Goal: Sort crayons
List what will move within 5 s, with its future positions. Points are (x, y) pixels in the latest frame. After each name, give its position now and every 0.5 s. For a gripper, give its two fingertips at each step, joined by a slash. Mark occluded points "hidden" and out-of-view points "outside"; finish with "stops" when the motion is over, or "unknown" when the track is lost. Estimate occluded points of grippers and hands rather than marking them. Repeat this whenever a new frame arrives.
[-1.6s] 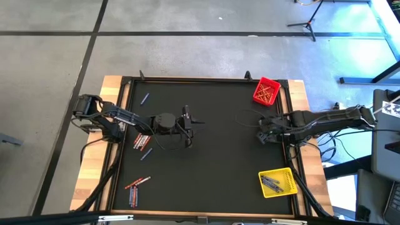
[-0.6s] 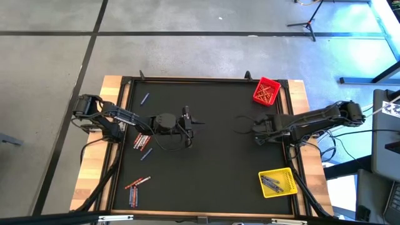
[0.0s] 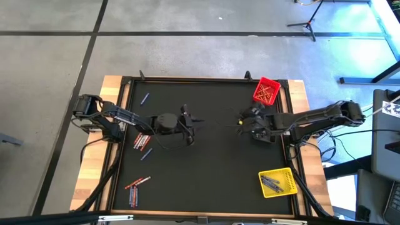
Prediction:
blue crayon: (145, 99) hidden hidden (145, 99) (145, 99) (145, 99) (146, 100) (146, 101) (148, 98) hidden (200, 122)
left gripper: (204, 120)/(203, 127) (197, 111)/(194, 120) (187, 102)/(181, 113) (165, 97)/(157, 102) (149, 97)/(142, 96) (148, 100)/(141, 97) (148, 101)/(143, 98) (148, 101)/(145, 99) (155, 99)/(153, 98) (184, 106)/(183, 107) (202, 121)/(202, 123)
right gripper: (238, 114)/(236, 127) (233, 116)/(230, 127) (228, 118)/(226, 128) (230, 121)/(228, 131) (229, 121)/(227, 131) (228, 121)/(227, 131) (228, 121)/(227, 131) (228, 121)/(226, 131) (227, 119)/(225, 130) (223, 118)/(220, 129) (214, 121)/(212, 131)

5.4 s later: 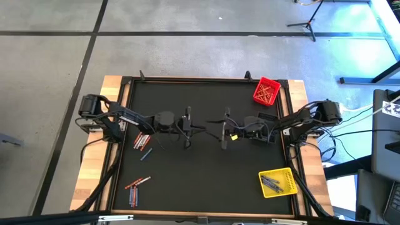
blue crayon: (205, 128) (206, 128) (207, 127) (231, 140) (252, 165) hidden hidden (278, 186) stops
left gripper: (206, 128)/(206, 129) (206, 128)/(206, 129) (207, 125)/(207, 131) (206, 124)/(205, 129) (205, 123)/(205, 129) (205, 123)/(204, 129) (205, 123)/(204, 129) (205, 122)/(204, 129) (188, 122)/(186, 128) (154, 122)/(156, 126) (141, 126)/(146, 129)
right gripper: (206, 121)/(205, 131) (206, 128)/(206, 129) (206, 126)/(206, 128) (230, 139)/(230, 141) (255, 167)/(256, 169) (273, 181)/(275, 183) (275, 181)/(279, 184) (254, 161)/(258, 167) (233, 128)/(229, 137) (218, 126)/(217, 134) (221, 128)/(220, 134)

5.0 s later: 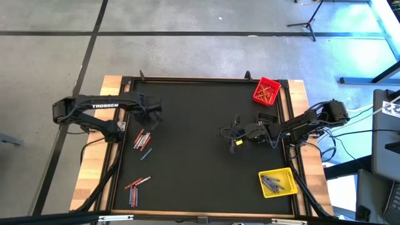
orange crayon: (139, 136) (139, 136) (139, 136) (138, 134) hidden hidden (194, 122) (205, 126) (210, 129) (215, 132) (220, 132)
left gripper: (141, 126)/(146, 129) (137, 131)/(143, 133) (138, 133)/(143, 135) (138, 131)/(142, 133) (148, 127)/(150, 128) (167, 121)/(168, 123) (195, 121)/(195, 124) (206, 125)/(206, 128) (211, 128)/(210, 131) (216, 132)/(215, 134) (216, 132)/(215, 136)
right gripper: (221, 128)/(220, 134) (221, 128)/(220, 134) (221, 128)/(220, 134) (221, 128)/(220, 134) (221, 128)/(220, 134) (220, 128)/(220, 134) (220, 126)/(219, 134) (218, 124)/(217, 135) (216, 126)/(214, 135) (213, 128)/(211, 136) (216, 129)/(215, 135)

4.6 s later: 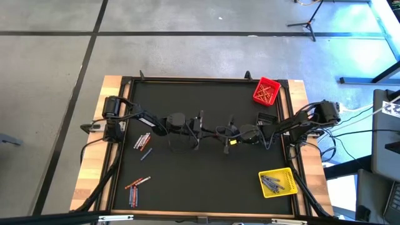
orange crayon: (216, 133) (220, 132) (224, 131) (234, 130) (249, 135) (258, 137) (265, 124) (267, 112) hidden hidden hidden
right gripper: (212, 128)/(211, 136) (217, 129)/(216, 135) (222, 130)/(222, 133) (233, 129)/(233, 131) (247, 133)/(248, 135) (257, 135)/(257, 137) (265, 122)/(264, 124) (268, 111)/(267, 113) (267, 103)/(266, 105) (266, 98)/(264, 100) (265, 95)/(263, 97)

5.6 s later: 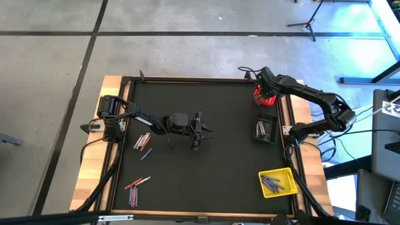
gray crayon: (138, 142) (138, 142) (138, 142) (138, 142) (138, 142) (138, 142) (137, 141) (136, 138) hidden hidden (198, 137)
left gripper: (214, 131)/(212, 138) (211, 130)/(209, 137) (202, 126)/(201, 133) (151, 135)/(154, 140) (137, 137)/(142, 141) (136, 140)/(140, 142) (136, 139)/(139, 142) (135, 137)/(138, 139) (152, 135)/(153, 137) (175, 133)/(175, 135) (199, 136)/(199, 138)
right gripper: (264, 92)/(262, 94) (259, 96)/(255, 101) (244, 108)/(239, 117) (224, 128)/(223, 135) (221, 128)/(221, 134) (221, 128)/(221, 134) (221, 128)/(221, 134) (221, 128)/(221, 134) (221, 127)/(220, 136) (219, 125)/(219, 137) (210, 128)/(211, 140)

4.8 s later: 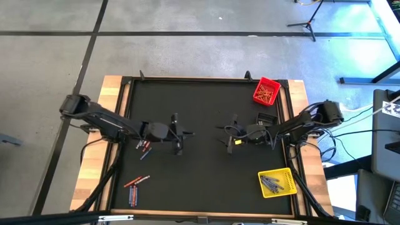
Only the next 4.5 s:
gray crayon: (193, 134) (205, 142) (202, 138) (203, 142) (216, 131) (228, 120) (241, 114) (256, 120) hidden hidden
left gripper: (194, 133)/(194, 134) (206, 141)/(206, 143) (202, 137)/(202, 139) (204, 141)/(204, 143) (202, 139)/(202, 140) (200, 136)/(200, 137) stops
right gripper: (215, 126)/(216, 139) (203, 130)/(204, 142) (202, 133)/(202, 145) (197, 134)/(198, 143) (212, 126)/(212, 132) (226, 117)/(226, 121) (241, 112)/(240, 114) (255, 119)/(254, 121) (259, 122)/(259, 124) (259, 122)/(258, 126)

